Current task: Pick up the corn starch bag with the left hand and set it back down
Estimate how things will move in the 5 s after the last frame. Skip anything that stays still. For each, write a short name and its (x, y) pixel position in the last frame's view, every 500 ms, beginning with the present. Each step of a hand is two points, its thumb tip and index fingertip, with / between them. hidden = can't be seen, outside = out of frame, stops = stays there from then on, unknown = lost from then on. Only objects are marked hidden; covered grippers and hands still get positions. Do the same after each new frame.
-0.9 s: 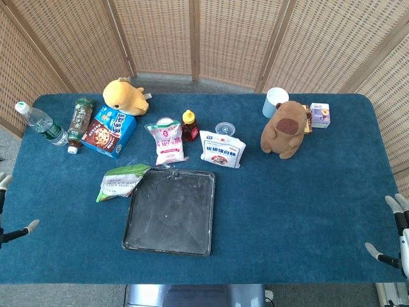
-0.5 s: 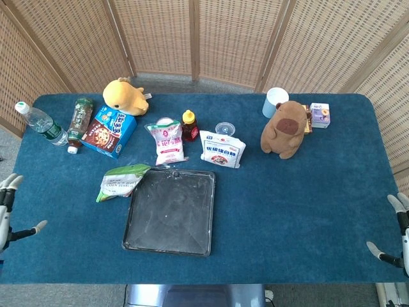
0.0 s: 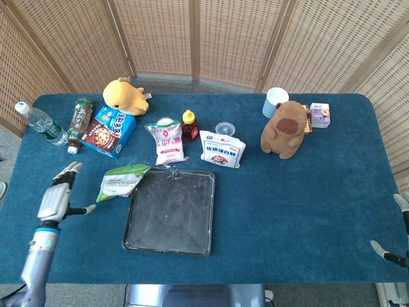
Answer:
green and white corn starch bag: (121, 182) (121, 182) (122, 181) (122, 182) (128, 192) (138, 195) (149, 196) (143, 190) (119, 175) (113, 176) (120, 177)
left robot hand: (95, 206)/(82, 164) (116, 201)/(104, 161) (117, 196)/(111, 171) (111, 187)/(113, 171) (106, 172)/(119, 169) (111, 166)/(136, 167) (126, 167)/(150, 167) (116, 169)/(137, 164) (111, 185)/(110, 166) (111, 193)/(96, 172) (103, 196)/(82, 164)

